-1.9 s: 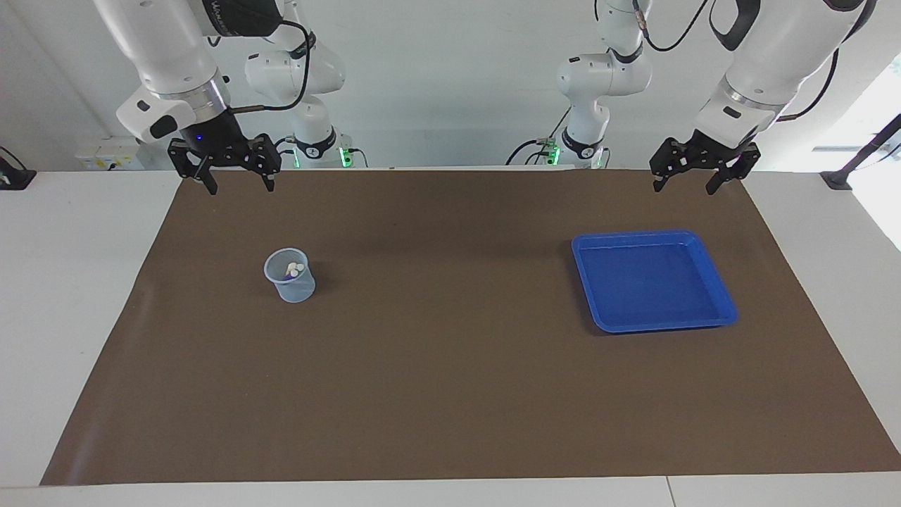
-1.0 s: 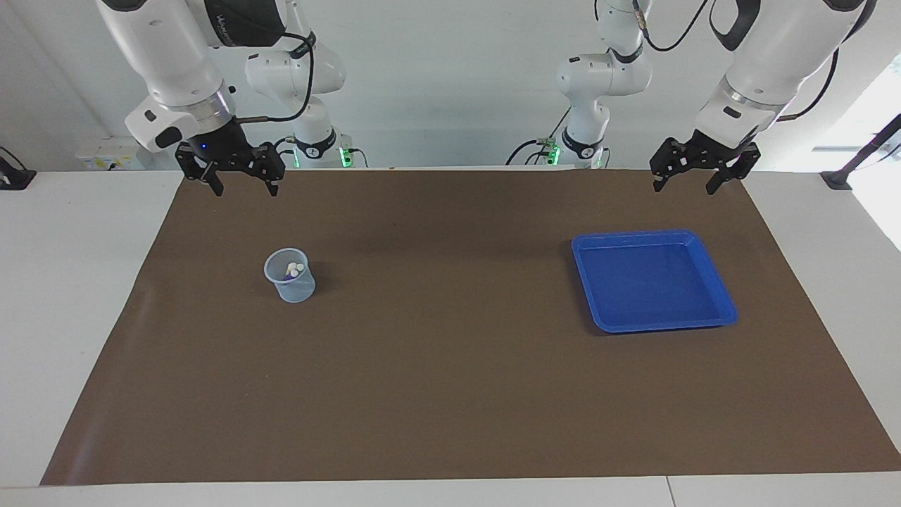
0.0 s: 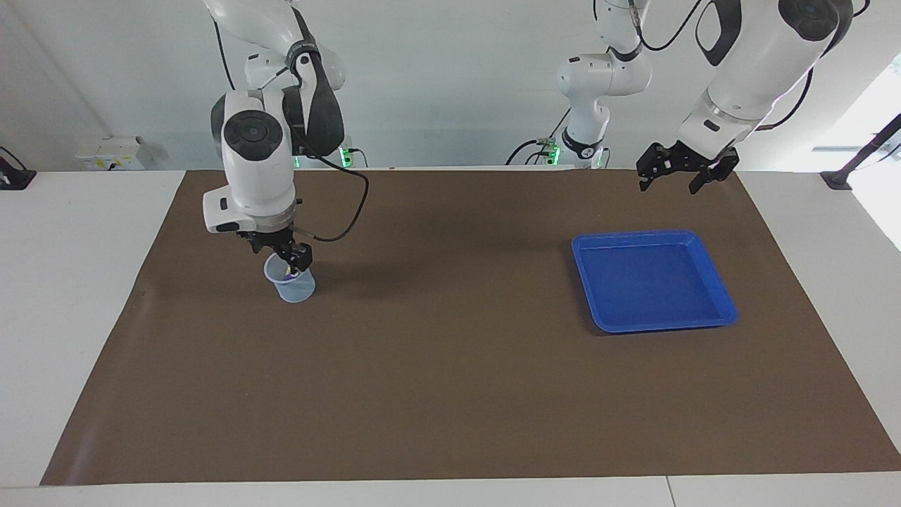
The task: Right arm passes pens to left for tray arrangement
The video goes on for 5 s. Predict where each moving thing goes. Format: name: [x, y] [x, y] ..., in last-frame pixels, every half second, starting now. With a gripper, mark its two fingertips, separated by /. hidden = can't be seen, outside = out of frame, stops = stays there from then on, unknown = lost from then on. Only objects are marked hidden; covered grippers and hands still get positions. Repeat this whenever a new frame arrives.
robot's left gripper: [646, 187]/[692, 189] [619, 217]/[652, 210] [618, 233]/[638, 218] [627, 233]/[631, 229] [626, 234]/[632, 228] [624, 236]/[641, 219] [626, 234]/[631, 228] [627, 233]/[630, 230] [623, 236]/[640, 219] stops
robot's right gripper: [257, 249]/[293, 268] [289, 248]/[312, 275] [296, 248]/[311, 270] [294, 252]/[307, 272] [293, 256]/[303, 274] [295, 261]/[299, 268] [293, 258]/[300, 270] [297, 255]/[305, 270] [297, 255]/[306, 267] [296, 249]/[310, 263] [296, 244]/[314, 254]

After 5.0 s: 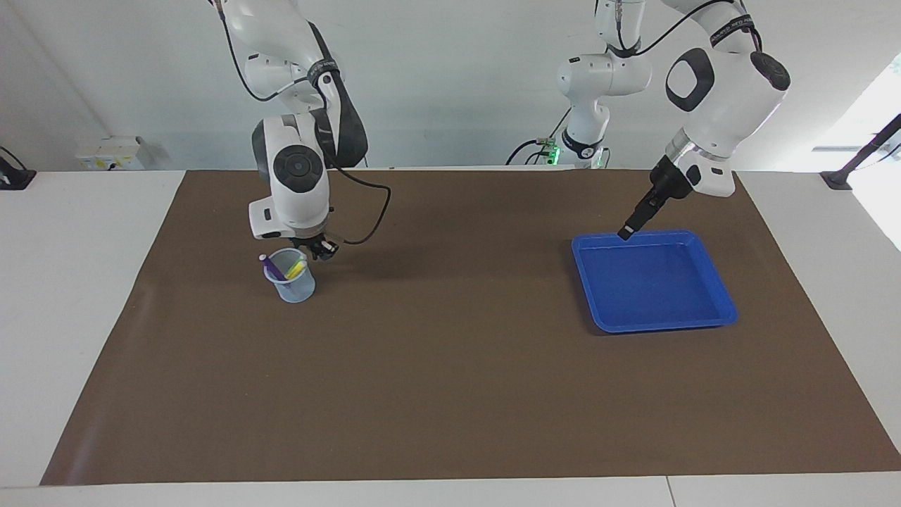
green pen: [291, 273] [291, 273] [289, 270] [289, 270] [289, 270] [289, 271] [290, 271] [286, 264] [312, 235] [383, 202] [457, 178]
robot's left gripper: [624, 237]/[639, 218] [623, 236]/[632, 225] [626, 232]/[626, 232] [624, 236]/[628, 230] [623, 238]/[637, 219] [624, 237]/[630, 229] [626, 233]/[627, 233] [623, 238]/[631, 227] [622, 239]/[633, 223] [606, 236]/[619, 217] [589, 210]/[598, 189]
robot's right gripper: [296, 244]/[314, 254] [290, 245]/[307, 253] [295, 248]/[301, 251] [294, 251]/[305, 255] [293, 251]/[304, 256] [291, 252]/[302, 257] [291, 254]/[299, 257] [283, 244]/[291, 248] [300, 205]/[307, 208] [364, 176]/[370, 177] [446, 149]/[449, 152]

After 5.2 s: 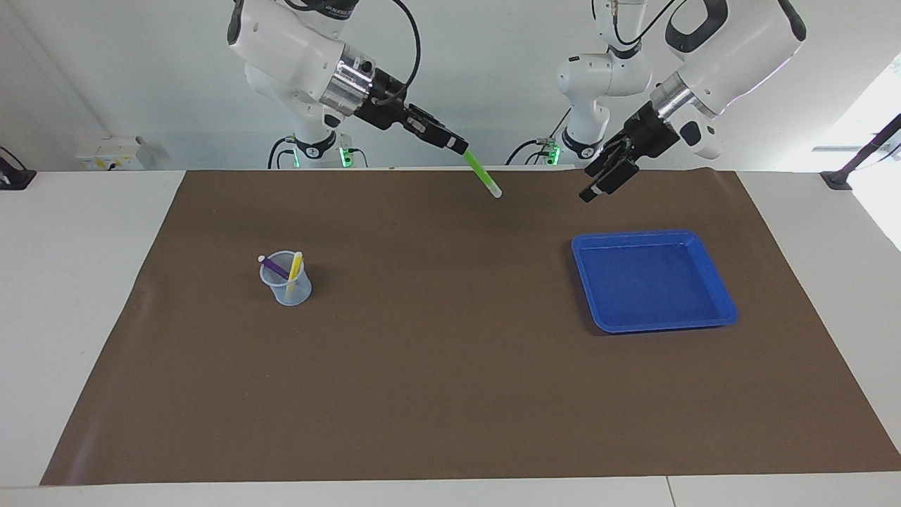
green pen: [480, 170] [511, 166] [529, 160] [531, 159] [532, 158] [532, 159] [532, 160] [532, 159] [533, 157] [543, 161] [566, 174]
robot's left gripper: [584, 198]/[589, 175] [577, 190]/[568, 160] [559, 187]/[547, 150] [540, 185]/[532, 150] [535, 182]/[529, 157] [533, 178]/[529, 159] [529, 168]/[527, 161] [530, 167]/[529, 160] [531, 167]/[530, 160] [542, 171]/[541, 165] [580, 188]/[581, 184]
robot's right gripper: [460, 145]/[464, 148] [494, 143]/[497, 148] [508, 136]/[512, 141] [513, 134]/[516, 139] [513, 134]/[516, 139] [513, 134]/[517, 139] [513, 135]/[516, 140] [514, 134]/[518, 139] [508, 132]/[519, 145] [469, 149]/[496, 165] [392, 180]/[428, 191]

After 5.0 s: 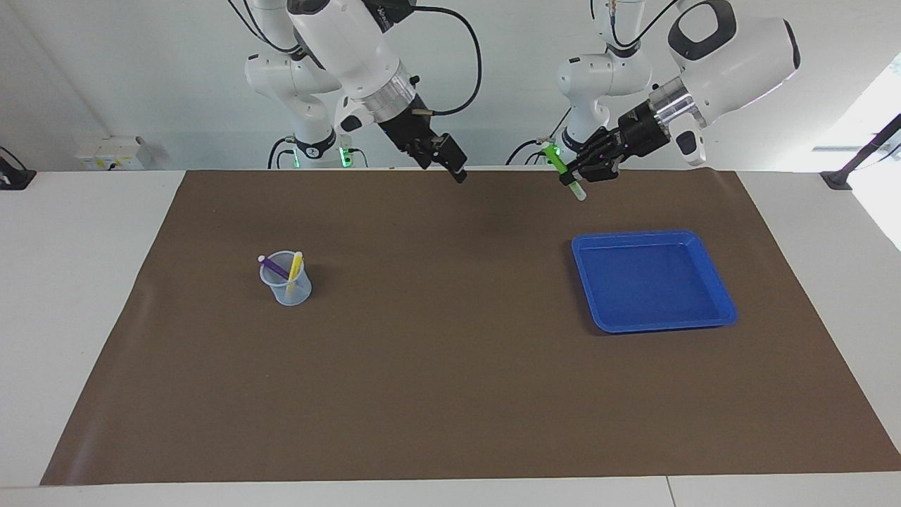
green pen: [565, 172] [599, 214] [633, 256] [640, 292] [633, 292] [628, 288] stops
yellow pen: [293, 275] [293, 275] [293, 275] [293, 275] [293, 275] [298, 280] [291, 265] [333, 234] [424, 208] [464, 203] [505, 199]
purple pen: [279, 272] [279, 272] [279, 272] [279, 272] [279, 272] [285, 276] [288, 284] [300, 293] stops
robot's left gripper: [578, 187]/[579, 183] [624, 222]/[629, 220] [648, 273]/[655, 272] [638, 300]/[644, 299] [630, 297]/[637, 297] [626, 294]/[632, 293] [615, 294]/[645, 289] [616, 291]/[650, 286] [624, 267]/[656, 258] [610, 227]/[627, 210] [584, 208]/[589, 181]
robot's right gripper: [396, 178]/[432, 189] [320, 208]/[360, 215] [285, 238]/[326, 242] [280, 252]/[315, 255] [282, 258]/[311, 259] [291, 259]/[300, 260] [280, 243]/[289, 244] [323, 208]/[331, 208] [419, 177]/[426, 177] [476, 154]/[481, 156] [512, 158]/[516, 161]

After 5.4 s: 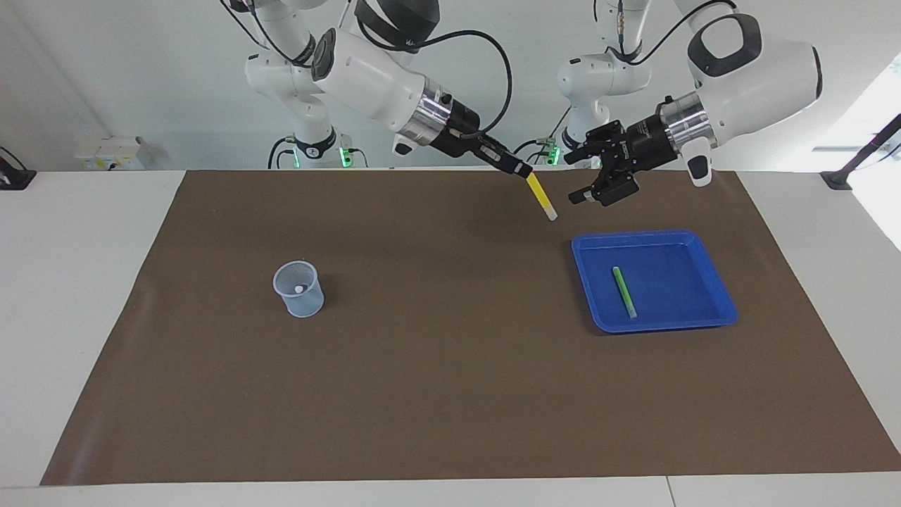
yellow pen: [541, 194] [548, 187] [550, 187] [555, 184] [555, 184] [557, 184] [559, 181] [559, 180] [560, 180] [582, 185] [636, 198]
robot's left gripper: [572, 199]/[568, 163] [550, 204]/[541, 169] [550, 204]/[542, 175] [547, 201]/[541, 179] [547, 198]/[542, 176] [547, 192]/[543, 176] [546, 186]/[544, 180] [546, 186]/[545, 180] [549, 186]/[547, 180] [574, 193]/[574, 187] [624, 206]/[626, 202]
robot's right gripper: [523, 168]/[527, 172] [530, 161]/[535, 165] [534, 159]/[539, 162] [536, 158]/[540, 161] [537, 157]/[541, 161] [537, 157]/[541, 161] [537, 157]/[542, 160] [537, 157]/[542, 160] [527, 154]/[545, 166] [499, 166]/[528, 179] [429, 204]/[465, 212]

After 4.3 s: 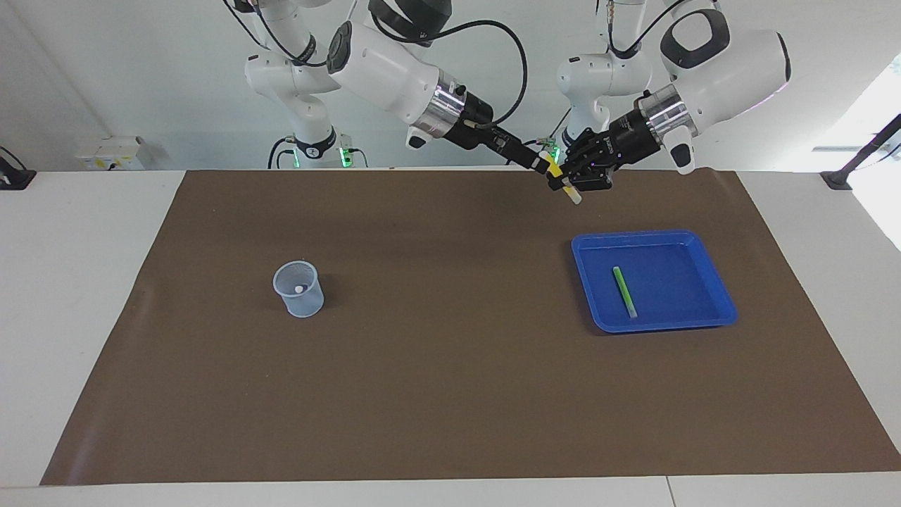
yellow pen: [562, 179] [614, 194] [666, 208] [688, 239] [676, 265] [666, 277] [657, 279] stops
purple pen: [300, 293] [300, 293] [300, 293] [300, 293] [300, 293] [300, 293] [300, 293] [297, 288] [319, 260] [403, 231] [485, 209]
robot's left gripper: [560, 189]/[559, 183] [602, 201]/[603, 196] [656, 212]/[660, 209] [680, 243]/[686, 240] [670, 275]/[677, 274] [659, 282]/[666, 280] [654, 280]/[660, 279] [644, 280]/[675, 274] [652, 274]/[686, 268] [665, 253]/[696, 243] [653, 225]/[664, 200]
robot's right gripper: [514, 158]/[539, 172] [462, 189]/[496, 198] [374, 225]/[413, 230] [293, 258]/[336, 256] [280, 281]/[321, 276] [283, 290]/[318, 284] [297, 290]/[305, 289] [285, 282]/[293, 281] [285, 254]/[295, 253] [382, 228]/[388, 230] [469, 202]/[473, 206]

